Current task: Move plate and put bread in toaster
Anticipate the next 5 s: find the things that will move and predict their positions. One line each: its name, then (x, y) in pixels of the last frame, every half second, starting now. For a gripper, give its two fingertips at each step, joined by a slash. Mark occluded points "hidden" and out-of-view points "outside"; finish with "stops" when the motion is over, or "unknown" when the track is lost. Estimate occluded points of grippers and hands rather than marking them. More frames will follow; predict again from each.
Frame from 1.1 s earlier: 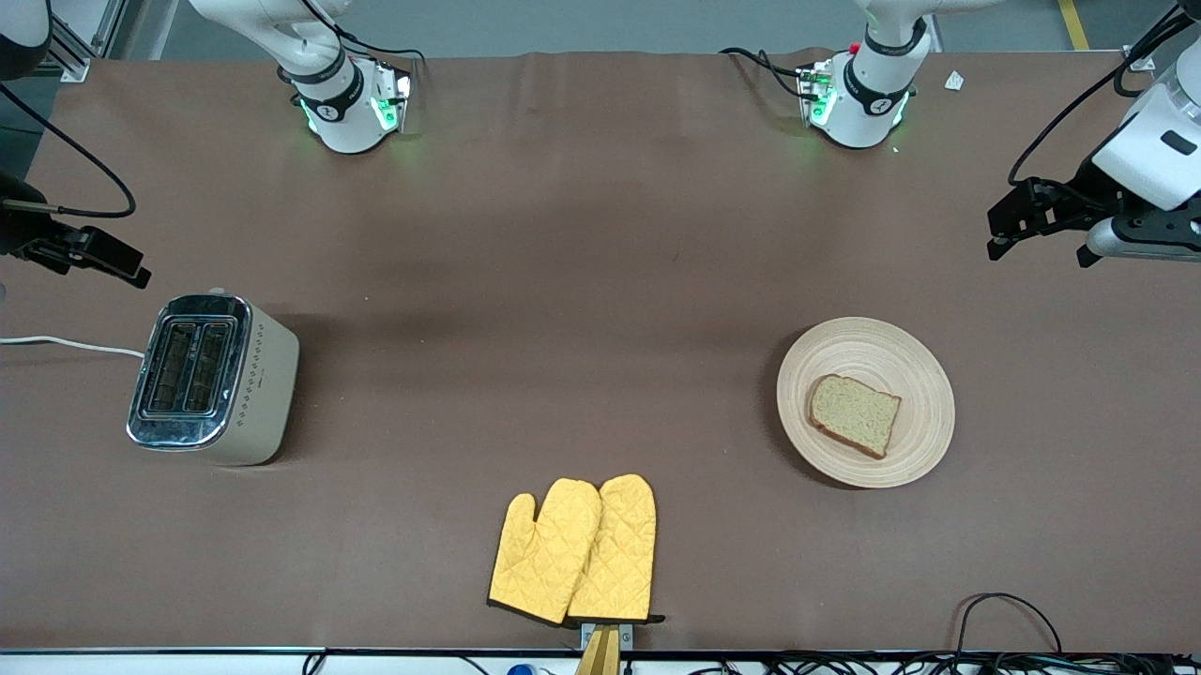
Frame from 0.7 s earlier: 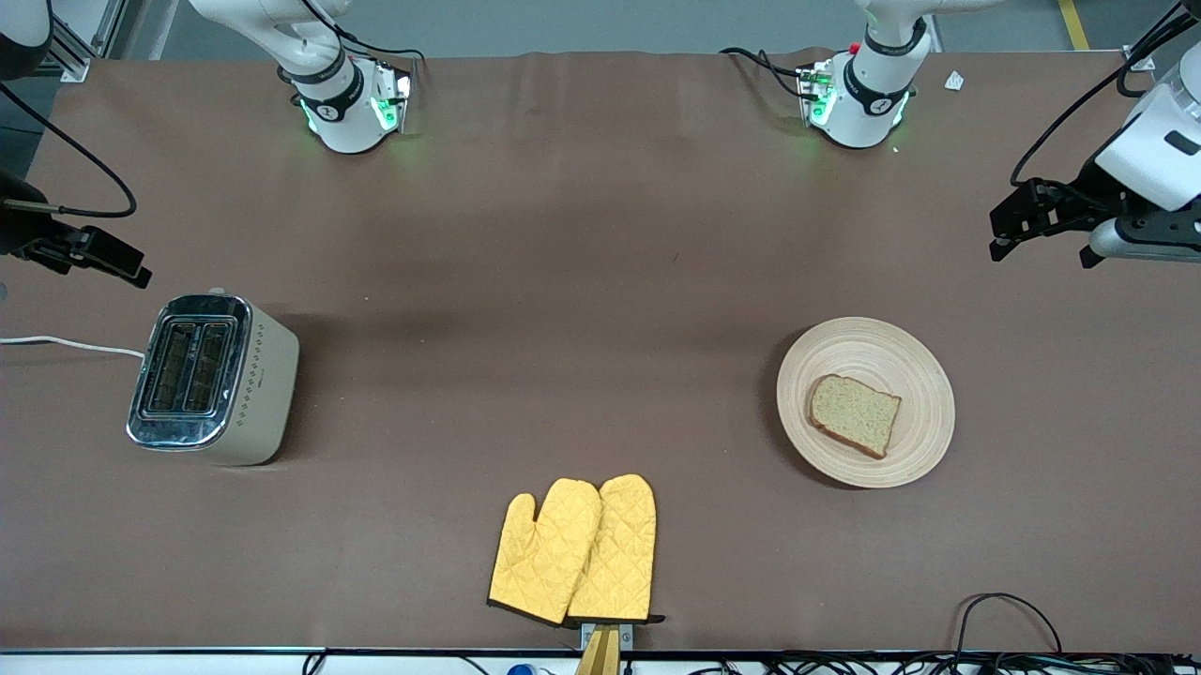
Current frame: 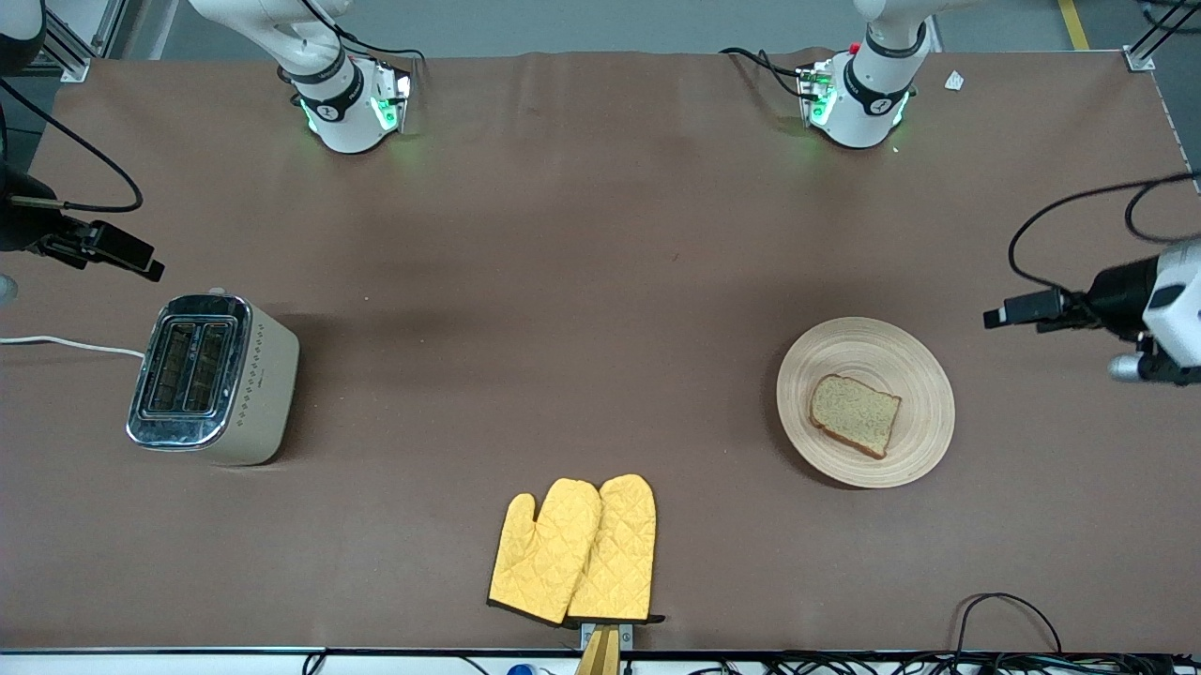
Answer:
round wooden plate: (865, 401) (865, 401) (865, 401) (864, 401) (813, 407) (717, 394) (614, 377) (511, 359) (484, 354) stops
slice of bread: (854, 414) (854, 414) (854, 414) (852, 414) (802, 419) (706, 405) (604, 386) (501, 367) (475, 362) stops
robot's left gripper: (987, 321)/(1034, 325) (958, 372)/(979, 382) (935, 395)/(952, 407) (921, 401)/(925, 405) (891, 415)/(892, 417) (689, 416)/(692, 417) (542, 358)/(546, 360) (537, 364)/(550, 370) (611, 401)/(639, 409) (768, 431)/(795, 441) (918, 412)/(972, 438)
robot's right gripper: (90, 263)/(158, 274) (91, 263)/(159, 274) (111, 265)/(174, 273) (108, 264)/(171, 273) (115, 269)/(179, 277) (199, 332)/(260, 337) (266, 384)/(322, 389) (326, 370)/(379, 374) (372, 345)/(418, 360) (402, 330)/(431, 344) (423, 324)/(445, 334)

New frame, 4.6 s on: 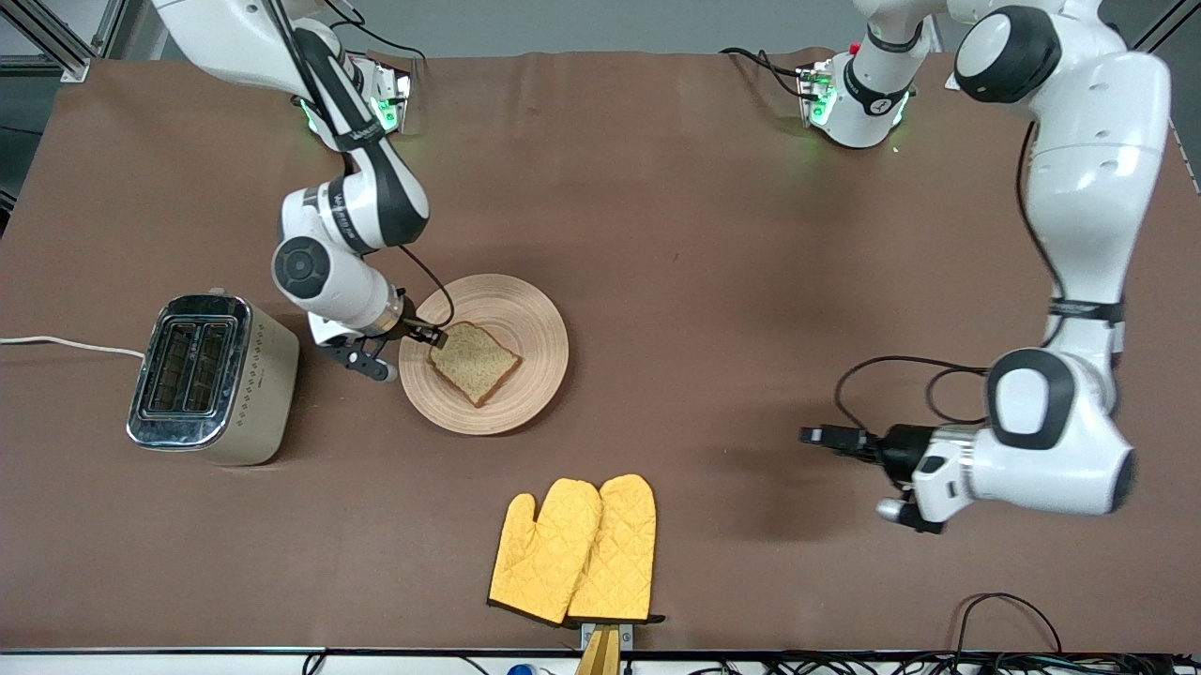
slice of bread: (475, 362) (475, 362) (475, 362) (475, 362) (475, 363) hidden hidden hidden (137, 340) (159, 351) hidden
robot's left gripper: (801, 433)/(832, 446) (945, 393)/(1007, 422) (1022, 307)/(1108, 326) (1041, 305)/(1124, 315) (977, 252)/(1063, 260) (977, 241)/(1063, 249) (993, 243)/(1079, 251) (1010, 250)/(1096, 256) stops
robot's right gripper: (411, 328)/(439, 341) (423, 324)/(445, 334) (426, 326)/(447, 336) (431, 330)/(450, 339) (440, 337)/(449, 342) (442, 332)/(444, 333) (307, 319)/(310, 320) (172, 333)/(175, 333) (119, 337)/(122, 338) (143, 348)/(146, 348) (150, 365)/(168, 365)

